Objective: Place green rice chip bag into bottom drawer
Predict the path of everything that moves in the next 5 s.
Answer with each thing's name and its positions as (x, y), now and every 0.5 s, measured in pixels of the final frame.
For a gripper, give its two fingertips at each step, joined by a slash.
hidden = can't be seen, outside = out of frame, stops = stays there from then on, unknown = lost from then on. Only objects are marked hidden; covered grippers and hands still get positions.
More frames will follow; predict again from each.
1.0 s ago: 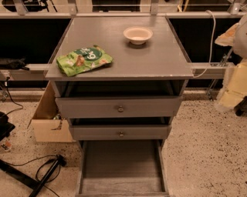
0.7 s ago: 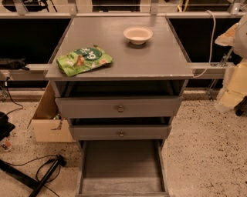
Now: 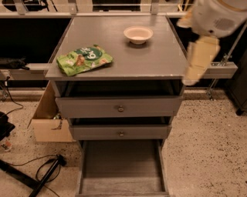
green rice chip bag: (84, 60) (84, 60) (84, 60) (84, 60) (84, 60) (83, 60) (78, 60) (78, 60) (78, 58) (81, 53) (91, 37)
robot gripper: (188, 82)/(179, 24) (149, 63)/(138, 16) (109, 45)/(96, 8) (107, 48)/(93, 12) (96, 61)/(77, 26) (85, 68)/(69, 40) (74, 72)/(61, 52) (74, 71)/(65, 56) (74, 70)/(67, 59) (76, 63)/(70, 53) (83, 43)/(77, 33)

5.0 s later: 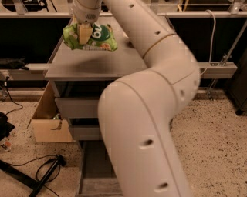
green rice chip bag: (91, 37) (96, 23) (86, 20) (88, 65) (116, 129) (115, 139) (121, 148) (130, 158) (137, 165) (139, 167) (140, 168)
robot gripper: (83, 43)/(77, 33) (85, 27)/(82, 16) (70, 19)/(72, 6) (76, 67)/(77, 47) (107, 129)/(108, 115) (106, 139)/(107, 125) (113, 148)/(114, 136) (123, 157)/(124, 146) (132, 165)/(132, 154) (133, 167)/(134, 156) (134, 167)/(135, 156)

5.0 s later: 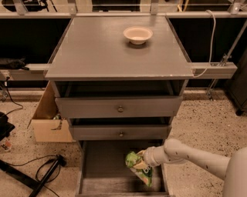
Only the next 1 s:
green rice chip bag: (140, 168) (137, 171) (131, 182)
robot gripper: (134, 167)/(135, 156) (134, 168)/(137, 151) (134, 175)/(138, 145)

